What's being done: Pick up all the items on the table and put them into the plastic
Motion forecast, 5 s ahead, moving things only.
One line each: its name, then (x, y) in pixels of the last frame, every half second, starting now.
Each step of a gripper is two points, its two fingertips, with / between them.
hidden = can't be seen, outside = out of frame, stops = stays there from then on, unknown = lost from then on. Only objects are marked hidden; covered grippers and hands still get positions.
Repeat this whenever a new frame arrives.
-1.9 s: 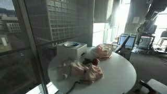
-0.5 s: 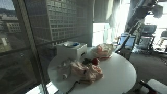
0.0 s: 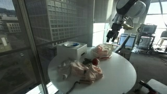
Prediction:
red radish plush toy: (92, 62) (92, 62) (92, 62) (92, 62) (92, 62) (91, 62) (91, 62) (93, 60) (98, 46) (104, 48) (103, 48)
gripper: (113, 42)/(108, 42) (108, 45)/(103, 45) (107, 49)/(102, 50) (102, 51)/(97, 52) (99, 56)/(94, 57) (99, 59)/(95, 61) (98, 62)/(95, 63) (98, 60)/(97, 61) (102, 45)/(102, 45) (108, 46)/(107, 46) (107, 47)/(106, 47)

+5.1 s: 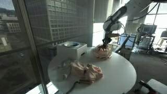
red radish plush toy: (102, 48) (101, 47) (101, 50) (100, 52) (100, 52) (100, 52) hidden hidden hidden hidden (100, 52)
pink cloth: (87, 71) (87, 71) (87, 71) (87, 71) (87, 71) (87, 71) (87, 71) (87, 71) (87, 70) (94, 69) (101, 64)
small yellow can: (90, 66) (90, 66) (90, 66) (90, 66) (90, 66) (90, 66) (90, 66) (90, 66) (90, 66) (97, 64) hidden
gripper: (107, 46)/(106, 46) (105, 46)/(104, 47) (105, 50)/(104, 50) (103, 52)/(100, 53) (101, 50)/(96, 51) (94, 61)/(90, 64) (94, 73)/(93, 79) (93, 68)/(92, 75) (95, 70)/(94, 73) (103, 68)/(103, 68) (108, 59)/(108, 60)

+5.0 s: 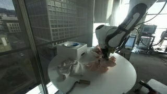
pink cloth: (101, 64) (97, 64) (93, 63) (91, 63) (91, 64) (91, 65) (91, 64) (93, 59) (100, 48) (105, 46) (104, 47)
small yellow can: hidden hidden hidden (125, 62) (131, 66) (135, 69) (140, 76) hidden hidden hidden hidden
gripper: (108, 59)/(108, 60) (101, 58)/(101, 59) (94, 58)/(93, 59) (90, 57)/(87, 59) (93, 58)/(88, 63) (91, 63)/(88, 68) (90, 64)/(89, 66) (94, 57)/(93, 58) (101, 44)/(100, 45) (107, 42)/(106, 43) (108, 43)/(106, 44)

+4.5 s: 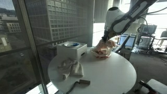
pink cloth: (105, 46) (104, 47) (104, 48) (104, 50) (104, 51) (104, 51) (104, 51) (104, 51) stops
gripper: (107, 42)/(105, 43) (108, 43)/(107, 44) (105, 44)/(104, 45) (103, 49)/(102, 49) (102, 50)/(100, 51) (103, 44)/(98, 47) (98, 48)/(94, 51) (100, 50)/(96, 53) (98, 51)/(94, 54) (94, 54)/(92, 55) (92, 56)/(92, 56)

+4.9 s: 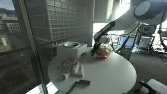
pink cloth: (103, 52) (103, 53) (104, 55) (105, 56) stops
white towel: (70, 69) (70, 69) (70, 69) (70, 69) (70, 69) (70, 69) (70, 69) (70, 69) (70, 69) (70, 68) (73, 66)
white and red plastic bag: (101, 53) (101, 55) (101, 57) (100, 59) stops
gripper: (93, 56)/(92, 56) (93, 55)/(93, 55) (97, 54)/(97, 54) (99, 62)/(98, 62) (96, 58)/(94, 62) (84, 58)/(82, 63) (79, 65)/(78, 71) (80, 66)/(78, 72) (79, 69)/(76, 73) (78, 69)/(77, 71) (82, 61)/(81, 62)

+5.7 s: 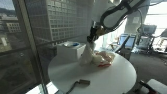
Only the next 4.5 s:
white towel: (87, 55) (95, 46) (110, 42) (108, 46) (105, 51) (105, 54) (105, 55) stops
gripper: (93, 43)/(91, 44) (104, 29)/(103, 30) (116, 24)/(114, 25) (112, 31)/(110, 32) (106, 38)/(105, 38) (100, 51)/(99, 51) (99, 59)/(98, 60) (100, 57)/(95, 60) (97, 52)/(91, 58) (90, 61)/(86, 68)

